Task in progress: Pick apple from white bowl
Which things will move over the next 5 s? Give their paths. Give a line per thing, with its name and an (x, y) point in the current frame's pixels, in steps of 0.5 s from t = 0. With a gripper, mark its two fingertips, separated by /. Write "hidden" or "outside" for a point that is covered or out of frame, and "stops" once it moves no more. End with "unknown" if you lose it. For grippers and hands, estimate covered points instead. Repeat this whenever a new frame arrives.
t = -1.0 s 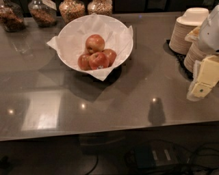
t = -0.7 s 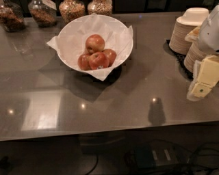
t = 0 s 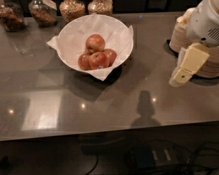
robot gripper: (175, 85)/(178, 21) (155, 71)/(164, 21) (130, 56)/(143, 15) (114, 48)/(130, 10) (106, 44)/(122, 8) (100, 48)/(117, 13) (93, 51)/(111, 20) (90, 51)/(106, 28) (88, 52)/(102, 32) (88, 53)/(99, 36) (87, 52)/(98, 35)

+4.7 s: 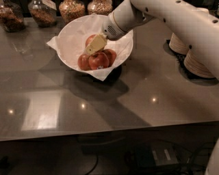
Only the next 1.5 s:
red-yellow apple: (95, 44) (93, 42) (91, 40) (90, 39)
robot gripper: (87, 54)/(99, 37) (86, 51)/(97, 35) (86, 49)/(96, 33) (85, 48)/(95, 31)

